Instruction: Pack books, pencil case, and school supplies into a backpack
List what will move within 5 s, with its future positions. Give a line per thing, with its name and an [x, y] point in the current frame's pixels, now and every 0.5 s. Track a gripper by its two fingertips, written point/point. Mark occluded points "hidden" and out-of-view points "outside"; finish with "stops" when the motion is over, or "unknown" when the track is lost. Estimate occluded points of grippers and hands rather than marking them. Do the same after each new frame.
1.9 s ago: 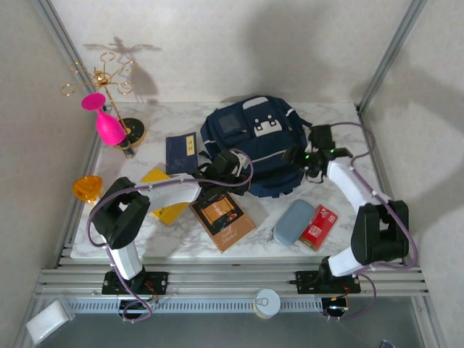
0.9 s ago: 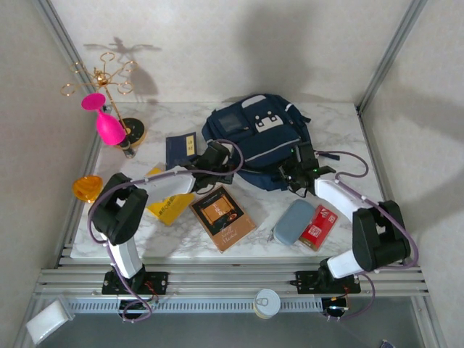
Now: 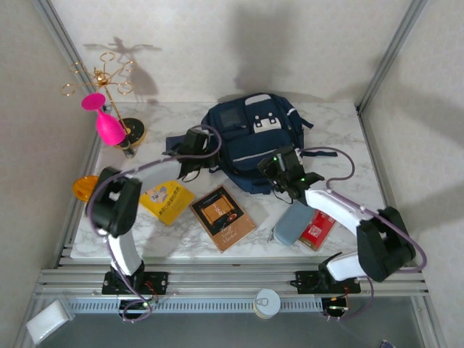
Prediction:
brown and black book: [223, 219] [223, 219] [224, 218] [223, 216] [222, 216] [222, 216] [222, 206] [221, 182] [220, 157] [223, 149] [235, 148]
left gripper: [220, 159]/[219, 164] [217, 201]/[215, 207] [216, 216]/[214, 222] [218, 217]/[215, 224] [219, 218]/[215, 225] [219, 218]/[215, 225] [213, 205]/[210, 213] [200, 173]/[198, 183] [210, 160]/[207, 169] [213, 156]/[210, 162] [223, 154]/[220, 160]
right gripper: [259, 166]/[260, 170] [243, 195]/[244, 202] [231, 211]/[232, 216] [225, 215]/[226, 219] [227, 213]/[228, 218] [231, 211]/[233, 217] [232, 203]/[235, 208] [229, 184]/[232, 188] [228, 160]/[231, 163] [238, 158]/[241, 161] [246, 160]/[249, 164]

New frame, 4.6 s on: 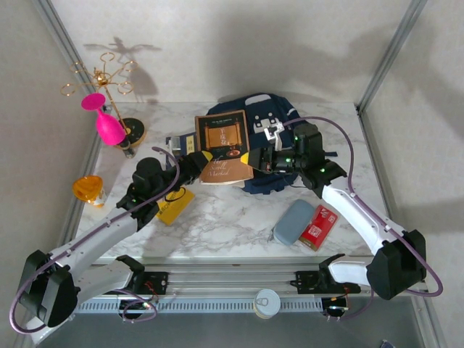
navy backpack: [254, 142] [254, 142] [254, 142] [254, 142] [254, 142] [254, 142] [254, 142] [254, 142] [253, 142] [250, 145] [248, 150]
brown and black book: [224, 148] [238, 148] [251, 147] [255, 147] [278, 146] [322, 147] [328, 152] [327, 157] [319, 163] [304, 167] [290, 166]
left gripper: [212, 155]/[210, 161] [226, 154]/[223, 160] [239, 153]/[236, 159] [243, 153]/[239, 159] [251, 151]/[248, 158] [265, 156]/[262, 163] [267, 169]/[264, 173] [268, 165]/[265, 169] [266, 152]/[263, 155] [259, 134]/[256, 137] [256, 132]/[253, 135]
right gripper: [240, 158]/[243, 162] [247, 160]/[250, 164] [254, 162]/[258, 166] [261, 162]/[265, 166] [284, 158]/[287, 162] [320, 155]/[322, 159] [325, 159]/[327, 163] [325, 163]/[326, 168] [317, 168]/[319, 172] [303, 173]/[306, 177] [294, 177]/[296, 182]

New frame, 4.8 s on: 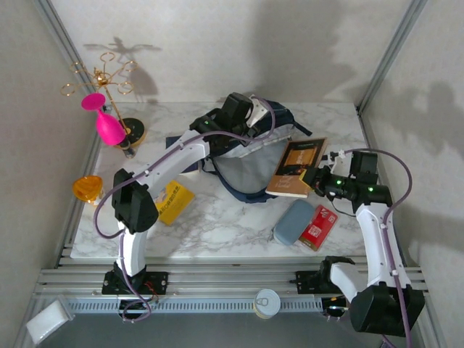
brown and black book: [297, 167] [281, 164] [265, 160] [249, 157] [249, 146] [249, 143] hidden hidden hidden hidden hidden
yellow book: [162, 196] [162, 196] [162, 196] [162, 196] [162, 196] [162, 196] [162, 196] [162, 196] [165, 202] [168, 208] [170, 212]
left gripper: [257, 132]/[254, 135] [254, 132]/[251, 135] [251, 132]/[248, 135] [249, 133]/[246, 136] [249, 133]/[246, 136] [244, 138]/[241, 141] [224, 164]/[223, 171] [171, 163]/[169, 168] [176, 164]/[174, 170] [181, 165]/[179, 171] [184, 169]/[182, 176]
right gripper: [299, 176]/[302, 181] [285, 179]/[287, 183] [270, 182]/[272, 186] [255, 185]/[257, 189] [255, 172]/[256, 176] [264, 175]/[265, 180] [260, 174]/[261, 180] [226, 186]/[228, 192] [222, 188]/[223, 194] [218, 190]/[219, 196] [211, 193]/[213, 198]

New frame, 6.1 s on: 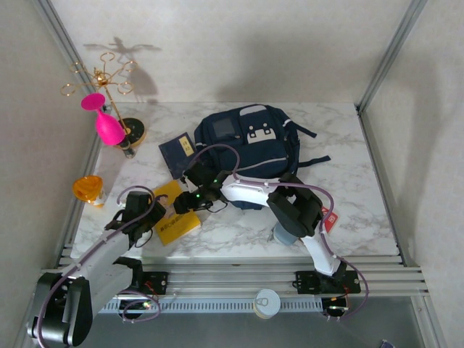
yellow book: [170, 212] [169, 212] [169, 209] [176, 194] [191, 165] [204, 159] [217, 152] [233, 146] [253, 143] [287, 149] [322, 155]
left gripper: [165, 210]/[162, 215] [165, 210]/[162, 215] [166, 206]/[163, 212] [170, 186]/[167, 193] [175, 162]/[176, 171] [193, 160]/[192, 168] [210, 157]/[208, 164] [227, 154]/[224, 161] [243, 155]/[240, 161] [257, 176]/[253, 181] [271, 197]/[266, 201]
right gripper: [173, 204]/[175, 208] [176, 201]/[178, 205] [179, 196]/[183, 203] [182, 182]/[185, 186] [201, 156]/[204, 161] [217, 154]/[220, 158] [234, 152]/[236, 156] [246, 152]/[249, 156] [259, 155]/[262, 159] [289, 159]/[291, 163] [318, 164]/[320, 168]

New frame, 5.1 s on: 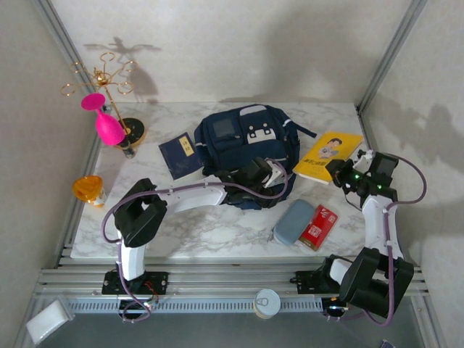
yellow book: [328, 157] [325, 160] [320, 165] [294, 170] [262, 162] [251, 156] [252, 159] [249, 151] [246, 144] hidden hidden
left gripper: [273, 201]/[269, 204] [272, 194]/[269, 196] [268, 178]/[265, 180] [264, 159]/[261, 162] [258, 149]/[255, 152] [255, 148]/[252, 151] [255, 149]/[252, 152] [255, 148]/[252, 151] [255, 148]/[252, 151] [255, 153]/[252, 158] [229, 156]/[225, 162]
right gripper: [324, 165]/[326, 169] [322, 168]/[324, 173] [317, 172]/[319, 177] [295, 177]/[297, 181] [267, 167]/[269, 171] [258, 165]/[261, 170] [261, 175]/[262, 180] [258, 171]/[259, 175] [254, 167]/[256, 171] [265, 167]/[266, 172] [239, 164]/[240, 169]

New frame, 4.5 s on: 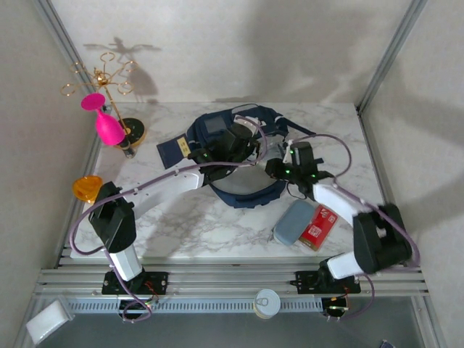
dark blue book with yellow label: [178, 157] [178, 157] [178, 157] [178, 157] [179, 156] [180, 155] [180, 154] [180, 149] [182, 147] [192, 126] [227, 114]
left gripper: [255, 153]/[252, 158] [229, 156]/[225, 162] [202, 159]/[199, 165] [175, 162]/[173, 169] [178, 159]/[173, 168] [180, 158]/[174, 168] [183, 157]/[176, 168] [185, 151]/[179, 166] [184, 154]/[180, 162] [190, 139]/[187, 145] [220, 133]/[216, 138]
right gripper: [265, 167]/[266, 172] [239, 164]/[240, 169] [212, 161]/[214, 166] [185, 158]/[188, 163] [189, 157]/[192, 162] [191, 157]/[194, 162] [192, 156]/[194, 161] [194, 155]/[196, 161] [194, 155]/[196, 162] [217, 143]/[218, 152] [243, 137]/[244, 146]

